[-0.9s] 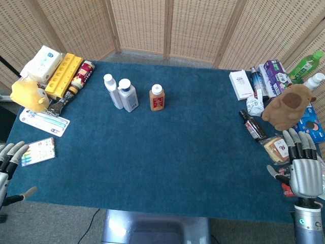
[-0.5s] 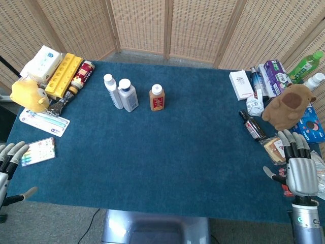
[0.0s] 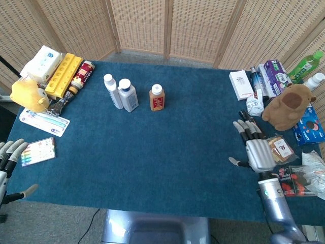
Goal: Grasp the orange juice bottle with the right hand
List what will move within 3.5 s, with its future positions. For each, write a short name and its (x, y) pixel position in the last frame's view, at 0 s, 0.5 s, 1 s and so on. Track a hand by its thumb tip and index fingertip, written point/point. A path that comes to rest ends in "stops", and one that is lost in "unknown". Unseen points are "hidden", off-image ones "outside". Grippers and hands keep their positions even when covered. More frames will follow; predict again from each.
orange juice bottle with white cap: (157, 99) (157, 99) (157, 99) (157, 99) (157, 99) (156, 100) (154, 105) (158, 104)
left robot hand: (37, 186)/(27, 144) (39, 186)/(30, 145) (40, 184)/(31, 143) (38, 180)/(28, 140) (36, 179)/(25, 138) (34, 178)/(23, 138) (32, 177)/(20, 137) (32, 176)/(20, 136)
right robot hand: (230, 159)/(234, 123) (203, 137)/(209, 103) (191, 117)/(201, 87) (172, 114)/(183, 88) (157, 111)/(167, 85) (146, 108)/(157, 83) (148, 108)/(158, 88) (153, 105)/(164, 90)

